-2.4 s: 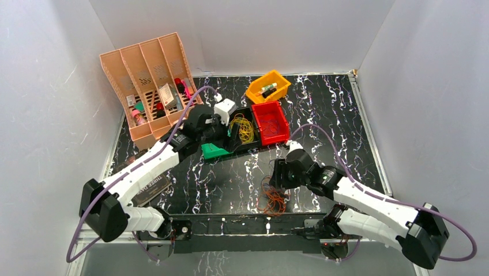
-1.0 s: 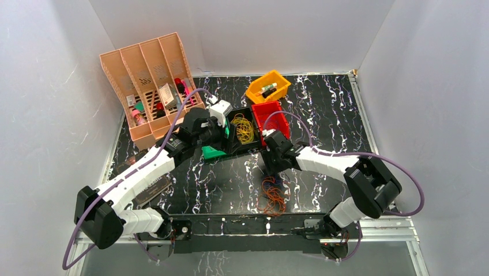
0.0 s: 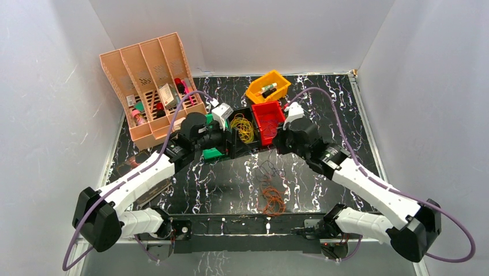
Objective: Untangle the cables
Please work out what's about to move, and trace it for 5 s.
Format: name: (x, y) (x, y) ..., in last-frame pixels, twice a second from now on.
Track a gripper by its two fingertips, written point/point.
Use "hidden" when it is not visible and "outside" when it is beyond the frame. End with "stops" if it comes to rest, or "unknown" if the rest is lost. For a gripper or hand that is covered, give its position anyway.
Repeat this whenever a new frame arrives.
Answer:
thin purple cable: (270, 168) (275, 163) (275, 161) (281, 155) (294, 119) (312, 95) (316, 83) (291, 107) (273, 124) stops
robot's left gripper: (238, 139)/(251, 148) (258, 144)/(267, 154) (274, 141)/(282, 151) (280, 157)/(285, 162) (274, 173)/(278, 177) (268, 181)/(270, 183) (255, 161)/(266, 169) (227, 149)/(244, 159) (215, 150)/(233, 159) stops
robot's right gripper: (273, 140)/(273, 140) (279, 119)/(279, 119) (276, 116)/(276, 116) (281, 101)/(281, 101) (306, 66)/(306, 66) (344, 38)/(344, 38) (314, 50)/(314, 50) (281, 67)/(281, 67) (282, 67)/(282, 67) (276, 69)/(276, 69) (273, 92)/(273, 92)

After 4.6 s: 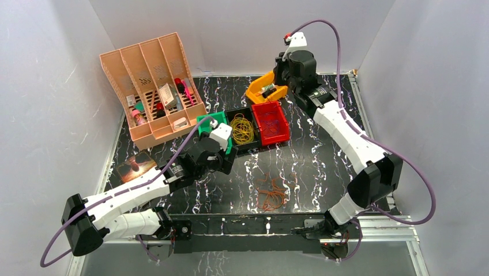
robot's left gripper: (215, 149)/(233, 158) (216, 149)/(234, 159) (220, 149)/(238, 158) (220, 149)/(238, 158) (221, 147)/(239, 157) (222, 148)/(240, 158) (222, 146)/(240, 156) (221, 146)/(240, 156) (231, 151)/(248, 162) (248, 163)/(261, 173) (253, 175)/(262, 185)
robot's right gripper: (275, 69)/(275, 69) (273, 92)/(273, 92) (269, 109)/(269, 109) (264, 115)/(270, 114) (269, 102)/(280, 100) (270, 124)/(281, 120) (267, 121)/(269, 120) (266, 114)/(274, 111) (281, 132)/(291, 131) (286, 161)/(296, 162) (284, 166)/(293, 168)

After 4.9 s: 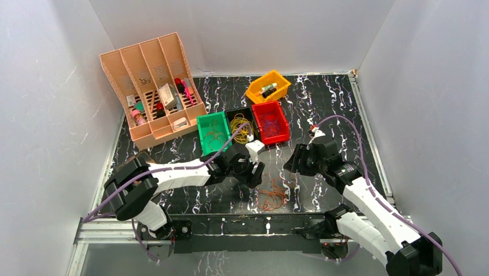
orange cable: (274, 195) (274, 195) (273, 194) (269, 186) (265, 180) (265, 175) (264, 175) (264, 174) (258, 169) (246, 181) (244, 187)
robot's left gripper: (250, 172)/(261, 182) (255, 176)/(263, 185) (261, 181)/(262, 182) (262, 164)/(263, 165) (261, 146)/(261, 147) (260, 137)/(261, 137) (262, 125)/(263, 126) (255, 101)/(256, 102) (229, 78)/(232, 79) (219, 90)/(226, 93) (227, 159)/(240, 169)
robot's right gripper: (285, 166)/(294, 168) (284, 166)/(293, 168) (284, 167)/(293, 168) (280, 161)/(290, 161) (269, 154)/(277, 150) (259, 154)/(265, 147) (253, 152)/(256, 148) (247, 149)/(248, 148) (252, 165)/(253, 164) (261, 166)/(263, 165) (269, 166)/(272, 165)

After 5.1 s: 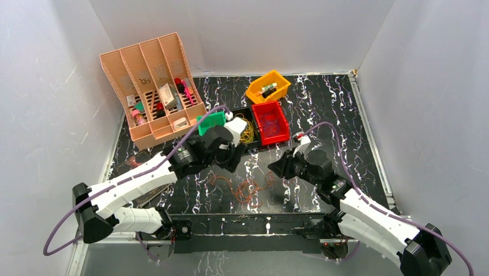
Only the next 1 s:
robot's left gripper: (227, 152)/(239, 160) (237, 172)/(252, 180) (242, 178)/(252, 183)

